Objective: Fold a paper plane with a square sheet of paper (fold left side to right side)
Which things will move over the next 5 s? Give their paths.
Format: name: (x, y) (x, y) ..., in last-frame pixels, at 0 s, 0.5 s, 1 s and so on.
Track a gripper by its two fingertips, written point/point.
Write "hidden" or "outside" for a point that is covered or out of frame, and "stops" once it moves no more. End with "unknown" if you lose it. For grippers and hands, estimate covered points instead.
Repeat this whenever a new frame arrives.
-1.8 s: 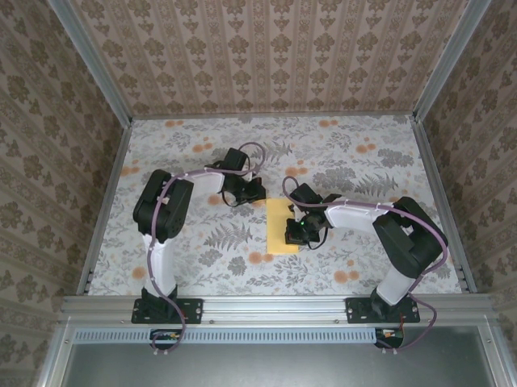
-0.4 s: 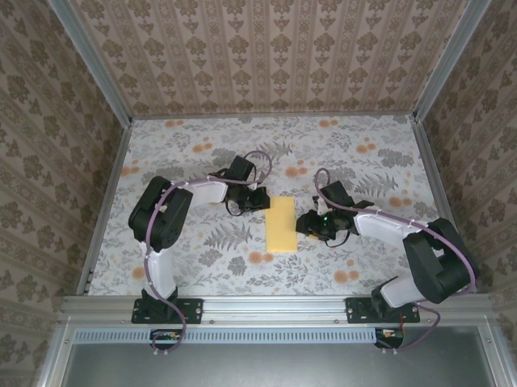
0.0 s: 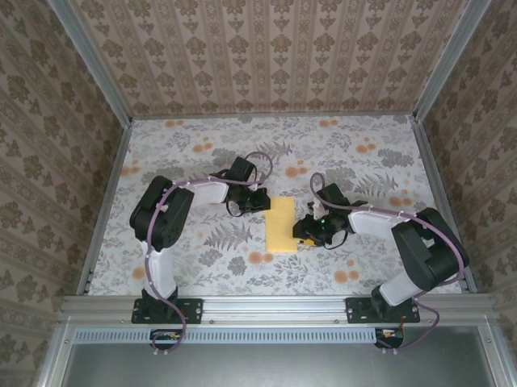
robot's left gripper: (268, 209)/(269, 208) (268, 208)/(269, 208) (268, 209)/(270, 208) (257, 193)/(268, 194) (264, 223)/(278, 235) (279, 230)/(295, 249) (283, 227)/(294, 241) (287, 235)/(287, 235) (283, 233)/(283, 233) (277, 230)/(277, 230) (275, 228)/(275, 228)
robot's right gripper: (293, 238)/(301, 241) (290, 239)/(298, 243) (286, 234)/(293, 238) (284, 224)/(291, 229) (278, 210)/(284, 215) (279, 213)/(285, 217) (280, 213)/(286, 217) (281, 214)/(287, 219) (290, 193)/(298, 198) (297, 235)/(297, 235) (288, 244)/(288, 244)

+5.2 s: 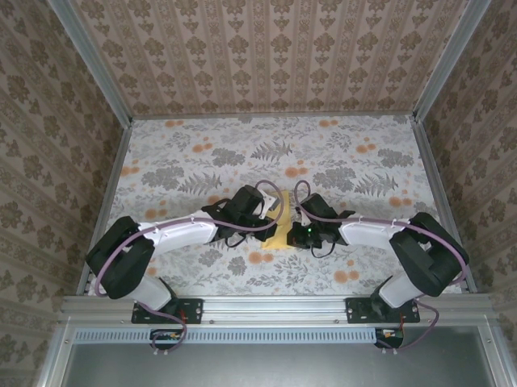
robot's left gripper: (274, 228)/(274, 229) (271, 226)/(272, 226) (266, 227)/(266, 227) (264, 225)/(264, 225) stops

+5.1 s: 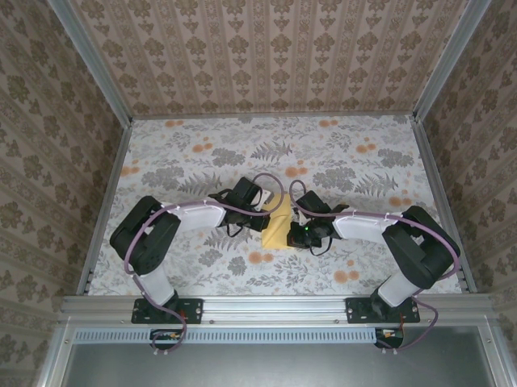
robot's left gripper: (266, 222)/(266, 222) (266, 224)/(266, 224) (266, 224)/(266, 224) (266, 224)/(266, 224) (266, 224)/(266, 224) (266, 223)/(266, 223) (267, 223)/(267, 223) (266, 222)/(268, 223) (265, 227)/(269, 229) (270, 244)/(274, 245) (268, 243)/(272, 244)
robot's right gripper: (289, 245)/(290, 245) (289, 245)/(289, 245) (289, 244)/(289, 244) (279, 223)/(279, 223) (273, 221)/(273, 221) (274, 224)/(274, 225) (277, 227)/(277, 227) stops

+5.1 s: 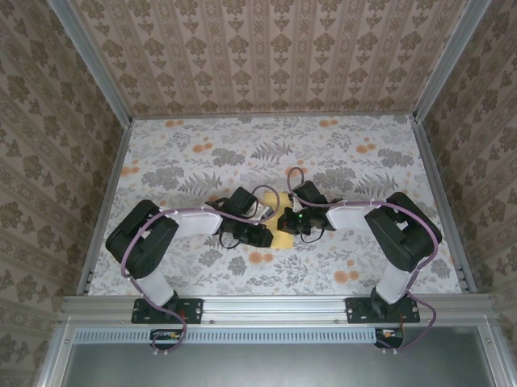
yellow folded paper: (278, 220) (278, 220) (278, 219) (278, 219) (278, 220) (279, 220) (280, 219) (287, 217) (289, 216) stops

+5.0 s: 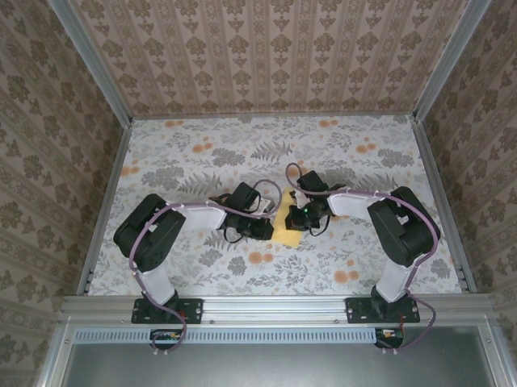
robot's left gripper: (269, 236)/(271, 236) (270, 235)/(271, 236) (270, 235)/(271, 235) (269, 235)/(271, 235) (270, 235)/(271, 235) (270, 235)/(271, 235) (270, 235)/(271, 235) (270, 235)/(271, 235) (268, 233)/(272, 234) (267, 214)/(277, 216) (274, 215)/(280, 216)
robot's right gripper: (288, 228)/(288, 228) (297, 226)/(297, 226) (308, 222)/(308, 222) (297, 218)/(297, 218) (279, 230)/(279, 230) (277, 234)/(277, 234) (277, 234)/(277, 234) (291, 229)/(291, 229) (301, 217)/(301, 217) (306, 210)/(319, 214) (302, 211)/(318, 218)

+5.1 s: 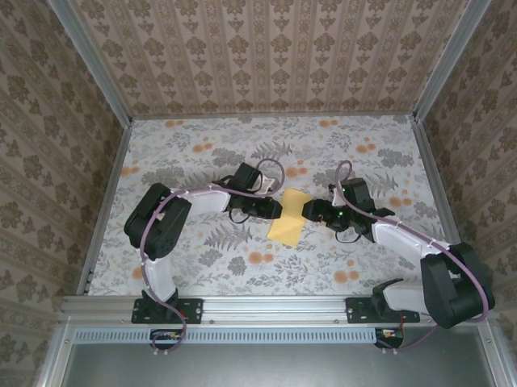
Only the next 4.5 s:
yellow folded paper: (290, 217) (289, 217) (289, 217) (290, 215) (291, 198) (273, 164) (266, 168) (262, 170) (260, 170) (258, 171)
robot's left gripper: (276, 214)/(281, 215) (278, 214)/(280, 215) (275, 211)/(276, 212) (269, 211)/(275, 212) (239, 190)/(256, 189) (246, 176)/(255, 180) (255, 176)/(260, 181) (256, 174)/(258, 177) (256, 175)/(257, 176) (252, 177)/(252, 177)
robot's right gripper: (302, 212)/(318, 219) (301, 215)/(317, 222) (291, 218)/(305, 225) (286, 215)/(288, 216) (289, 190)/(289, 190) (273, 172)/(273, 172) (267, 177)/(267, 177) (267, 177)/(267, 177) (269, 179)/(269, 178) (281, 177)/(286, 174)

